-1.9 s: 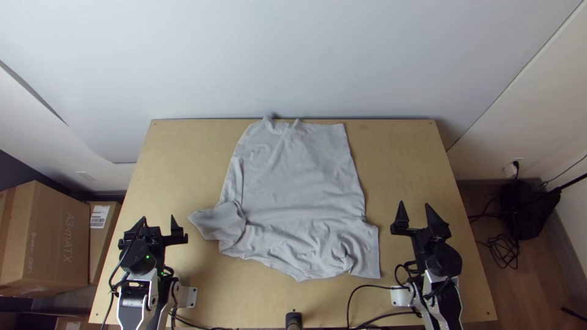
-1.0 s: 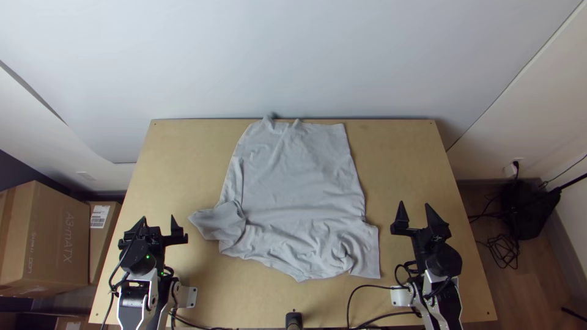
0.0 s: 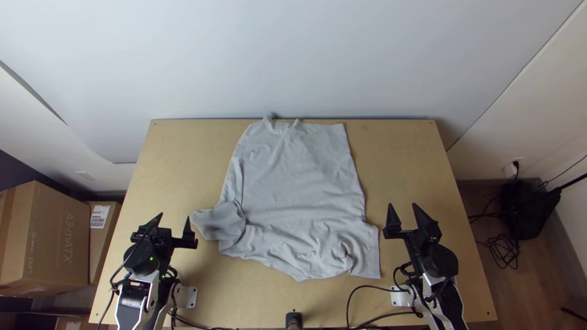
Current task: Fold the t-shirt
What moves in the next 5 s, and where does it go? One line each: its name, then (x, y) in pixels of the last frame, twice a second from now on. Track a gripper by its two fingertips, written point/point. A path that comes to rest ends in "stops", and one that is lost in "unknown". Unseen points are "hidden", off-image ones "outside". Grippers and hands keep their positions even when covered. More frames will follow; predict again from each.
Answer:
robot's left gripper: (164, 212)/(193, 218) (146, 196)/(179, 201) (158, 162)/(191, 171) (163, 160)/(196, 168) (162, 163)/(195, 169) (158, 166)/(191, 171) (154, 168)/(187, 172) (152, 164)/(185, 168) (211, 150)/(237, 161) (268, 151)/(287, 166) (285, 159)/(304, 173)
robot's right gripper: (390, 202)/(416, 202) (423, 194)/(454, 190) (395, 162)/(428, 157) (360, 197)/(386, 193) (338, 242)/(361, 246) (331, 254)/(356, 261) (326, 260)/(351, 267) (329, 264)/(356, 270) (325, 246)/(351, 244) (330, 227)/(356, 223) (329, 225)/(355, 220)

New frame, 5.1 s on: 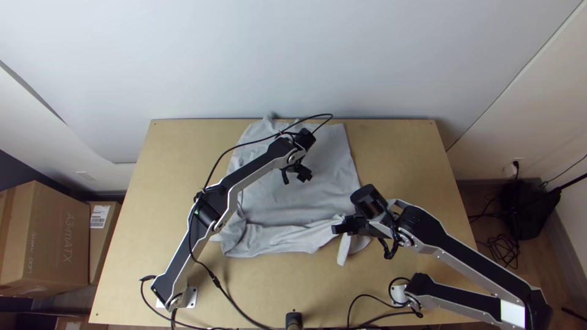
light gray t-shirt: (290, 195) (289, 195) (270, 206) (260, 219) (258, 221) (258, 221) (259, 221) (263, 217) (275, 199) (284, 165) (291, 125)
robot's left gripper: (285, 162)/(304, 176) (283, 167)/(302, 179) (234, 190)/(255, 200) (228, 237)/(228, 237) (230, 183)/(251, 192) (246, 160)/(267, 167) (249, 161)/(270, 169) (255, 165)/(274, 174) (221, 136)/(246, 141) (185, 99)/(185, 99) (122, 58)/(127, 57)
robot's right gripper: (329, 224)/(355, 220) (328, 223)/(354, 218) (332, 223)/(357, 217) (339, 212)/(364, 207) (342, 209)/(364, 205) (356, 205)/(356, 205) (345, 205)/(367, 203) (349, 201)/(371, 200) (376, 183)/(376, 183) (403, 107)/(403, 107) (445, 47)/(445, 47)

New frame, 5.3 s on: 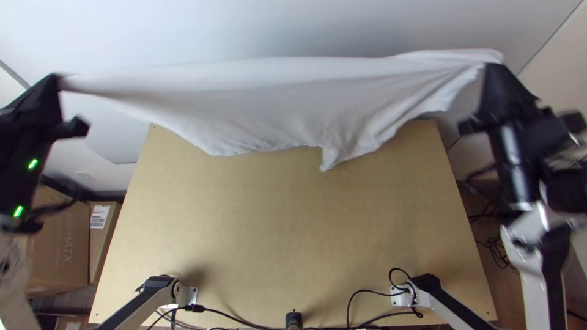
light gray t-shirt: (295, 101) (285, 195) (286, 235) (291, 235) (288, 215) (286, 195) stops
robot's left gripper: (51, 74)/(51, 74) (1, 172)/(1, 172) (168, 187)/(168, 187) (191, 168)/(191, 168) (198, 138)/(198, 138) (191, 122)/(213, 118) (191, 121)/(212, 116) (166, 117)/(192, 109) (166, 155)/(192, 149) (162, 158)/(189, 152) (174, 195)/(201, 195)
robot's right gripper: (477, 50)/(515, 50) (579, 121)/(579, 121) (393, 163)/(396, 162) (370, 153)/(370, 153) (354, 132)/(374, 134) (350, 112)/(370, 117) (365, 108)/(386, 117) (389, 167)/(412, 180) (365, 219)/(390, 224) (357, 222)/(381, 226) (355, 221)/(378, 225)

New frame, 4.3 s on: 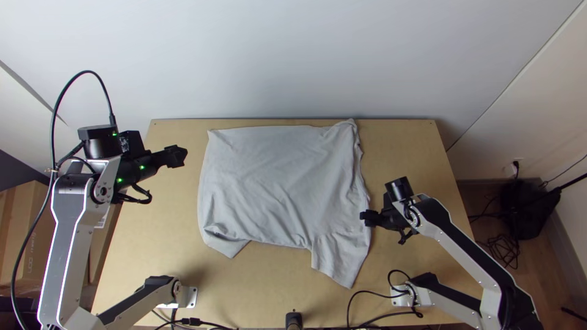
light gray t-shirt: (286, 192) (286, 192) (286, 192) (286, 192) (287, 191) (289, 188) (288, 175) (277, 142) (278, 108) (277, 124) (280, 204)
robot's left gripper: (164, 158)/(191, 152) (168, 177)/(195, 174) (175, 235)/(199, 242) (191, 236)/(213, 245) (196, 239)/(218, 247) (195, 235)/(216, 244) (183, 206)/(206, 209) (158, 143)/(186, 143) (116, 74)/(150, 70) outside/(31, 58) outside/(23, 134)
robot's right gripper: (359, 220)/(383, 224) (355, 229)/(379, 232) (356, 217)/(379, 222) (357, 214)/(379, 221) (359, 214)/(381, 221) (367, 208)/(388, 218) (379, 191)/(400, 201) (388, 120)/(411, 129) (405, 51)/(432, 59) (498, 46)/(527, 45) (560, 100)/(580, 89)

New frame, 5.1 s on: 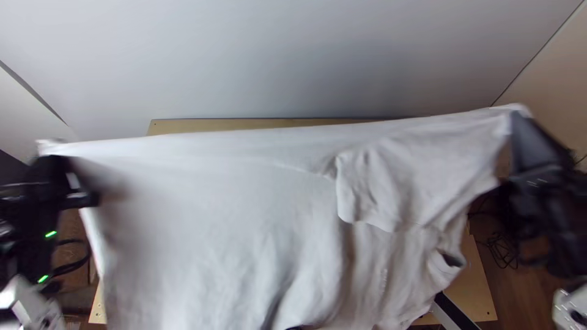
light gray t-shirt: (281, 220) (285, 236) (288, 229) (290, 205) (290, 193) stops
robot's left gripper: (37, 140)/(87, 137) (167, 178)/(193, 180) (185, 164)/(207, 164) (199, 134)/(219, 132) (207, 124)/(226, 122) (187, 127)/(208, 123) (162, 152)/(189, 152) (167, 165)/(193, 168) (171, 166)/(197, 169) (172, 175)/(197, 182) (172, 217)/(187, 239)
robot's right gripper: (498, 103)/(524, 96) (362, 168)/(383, 170) (355, 150)/(374, 155) (354, 124)/(371, 131) (352, 112)/(370, 119) (381, 106)/(399, 119) (387, 181)/(408, 194) (375, 222)/(396, 236) (366, 225)/(387, 237) (355, 234)/(378, 243) (352, 235)/(375, 243)

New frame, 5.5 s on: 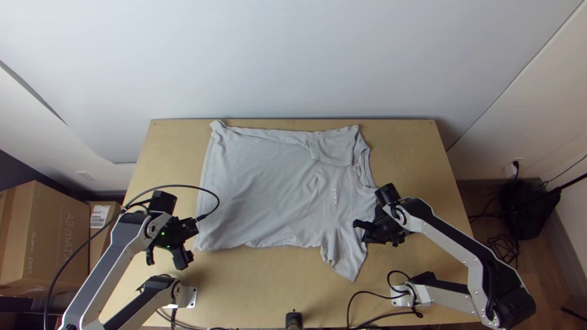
light gray t-shirt: (290, 192) (290, 192) (291, 188) (288, 169) (281, 141) (273, 112) (280, 142) (298, 222) (297, 243) (290, 226) (283, 203)
robot's left gripper: (185, 235)/(194, 259) (194, 238)/(204, 260) (193, 229)/(207, 247) (182, 197)/(205, 206) (153, 136)/(184, 139) (110, 62)/(148, 60) outside/(18, 59) outside (165, 175)/(192, 174) (179, 159)/(201, 155) (186, 134)/(206, 130)
robot's right gripper: (350, 236)/(373, 244) (351, 237)/(374, 244) (357, 230)/(379, 239) (371, 200)/(391, 210) (380, 135)/(401, 144) (406, 49)/(435, 57) (544, 54)/(572, 60) outside (383, 143)/(403, 150) (356, 142)/(373, 150) (350, 117)/(367, 125)

